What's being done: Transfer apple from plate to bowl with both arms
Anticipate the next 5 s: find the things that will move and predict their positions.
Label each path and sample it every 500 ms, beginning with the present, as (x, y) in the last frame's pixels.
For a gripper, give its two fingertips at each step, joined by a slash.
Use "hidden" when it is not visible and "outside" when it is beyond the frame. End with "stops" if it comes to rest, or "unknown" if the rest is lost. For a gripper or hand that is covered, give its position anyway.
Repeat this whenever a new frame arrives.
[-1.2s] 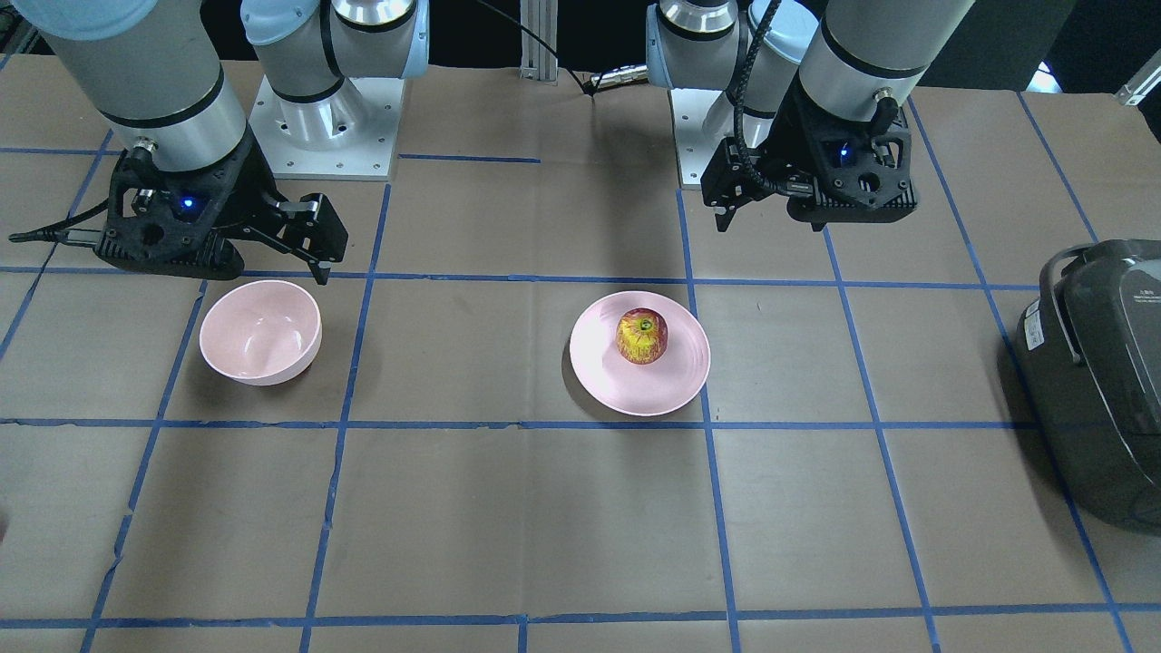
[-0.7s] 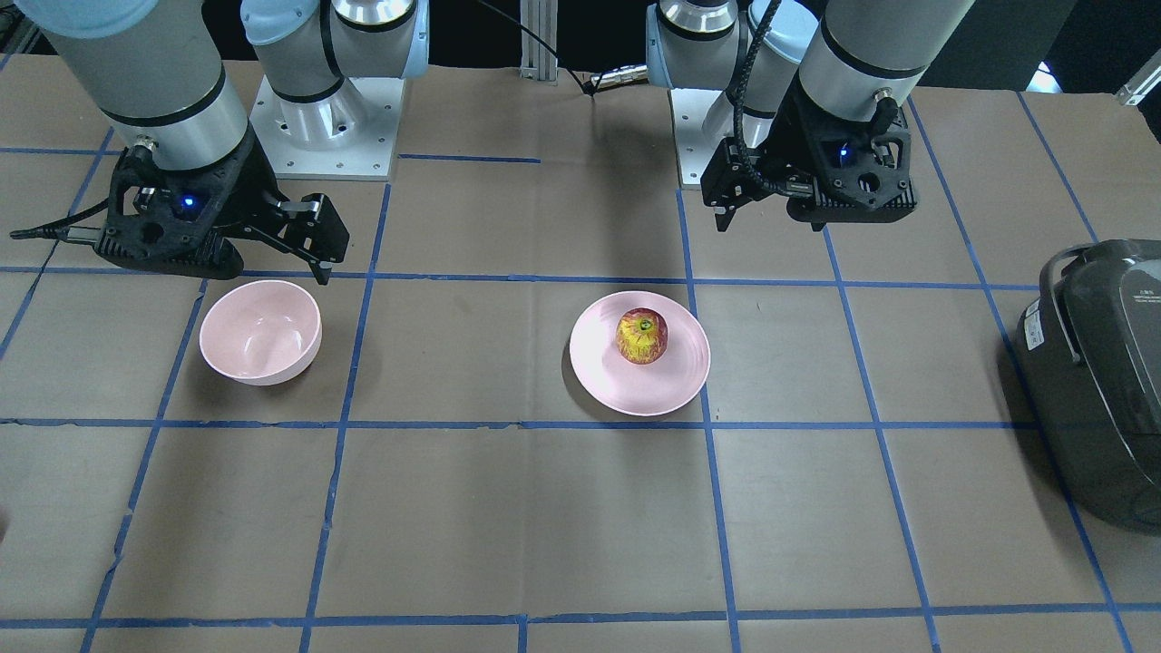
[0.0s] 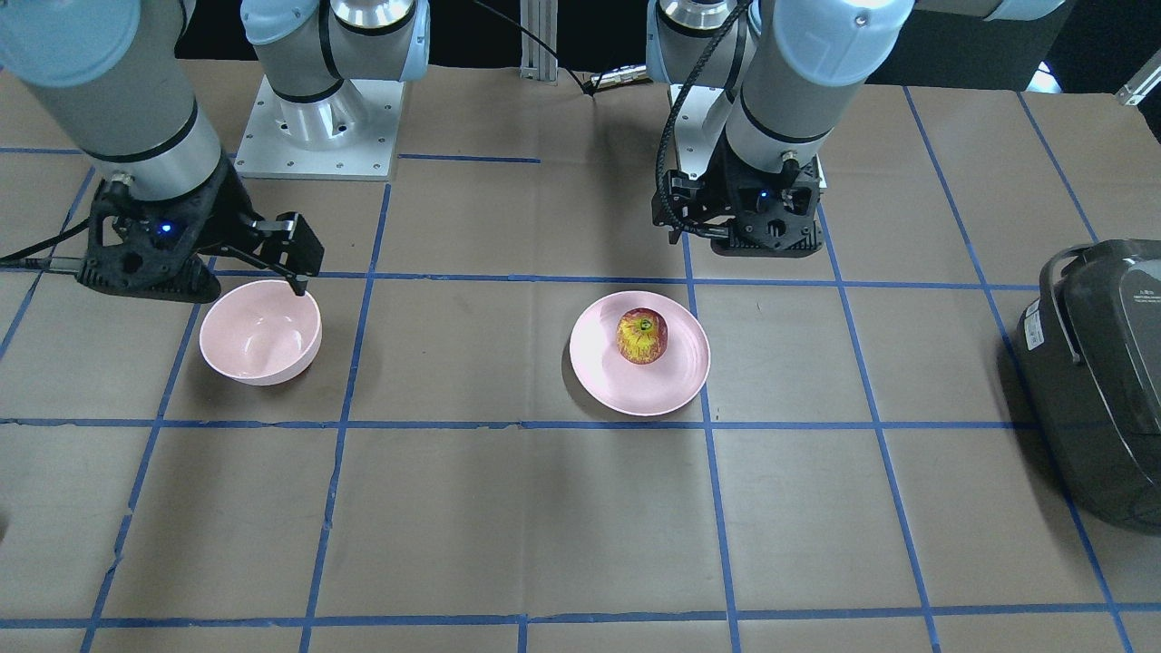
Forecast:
red-yellow apple: (640, 336) (640, 336) (640, 336) (640, 337) (640, 339) (640, 322) (640, 303) (633, 287) (577, 292) (488, 328) (434, 351)
pink bowl: (259, 332) (259, 332) (259, 332) (265, 337) (273, 344) (327, 347) (387, 350) (439, 352) stops
robot's left gripper: (758, 241)/(679, 240) (721, 291)/(651, 290) (700, 321)/(635, 321) (685, 324)/(623, 324) (671, 343)/(610, 341) (665, 343)/(612, 341) (665, 338)/(616, 337) (663, 283)/(608, 283) (604, 301)/(549, 306) (498, 354)/(446, 369) (456, 339)/(406, 357)
robot's right gripper: (300, 287)/(209, 278) (214, 330)/(134, 321) (232, 341)/(161, 334) (235, 336)/(190, 331) (226, 335)/(222, 335) (288, 336)/(284, 335) (383, 335)/(379, 335) (392, 344)/(360, 338) (289, 347)/(213, 330) (194, 311)/(104, 289) (188, 301)/(96, 278)

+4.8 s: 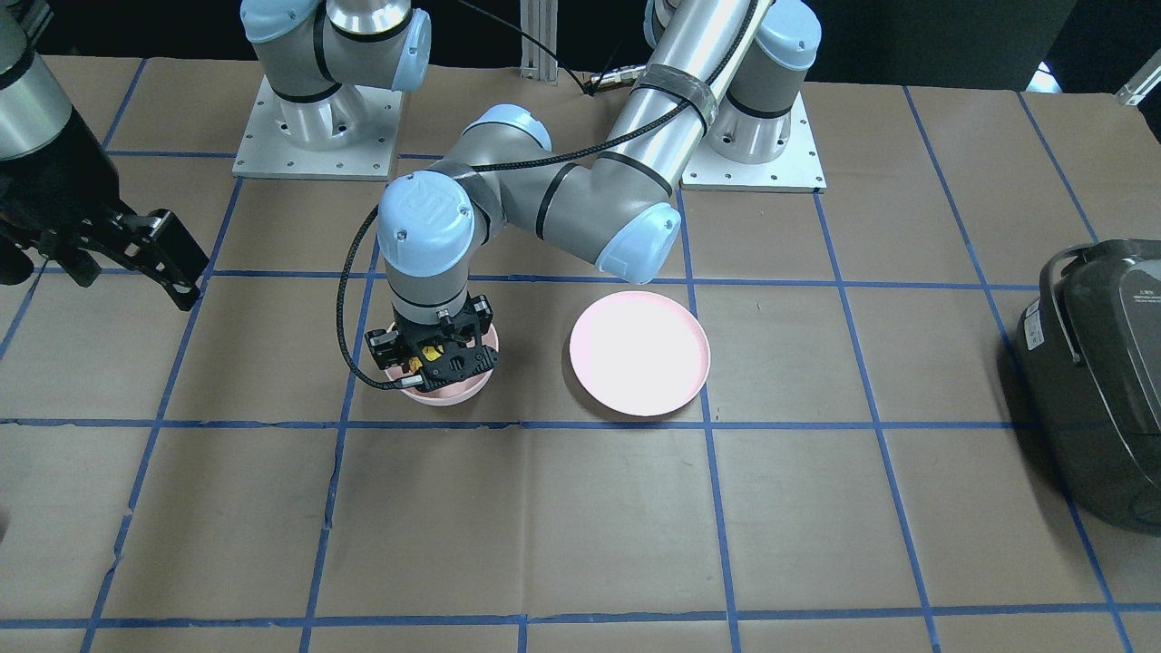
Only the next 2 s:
robot's left gripper: (459, 351)/(409, 369) (458, 334)/(407, 352) (473, 322)/(405, 341) (607, 269)/(528, 277) (761, 235)/(676, 228)
robot's right gripper: (189, 303)/(97, 280) (191, 300)/(100, 277) (200, 299)/(108, 277) (286, 287)/(191, 275) (322, 282)/(227, 274)

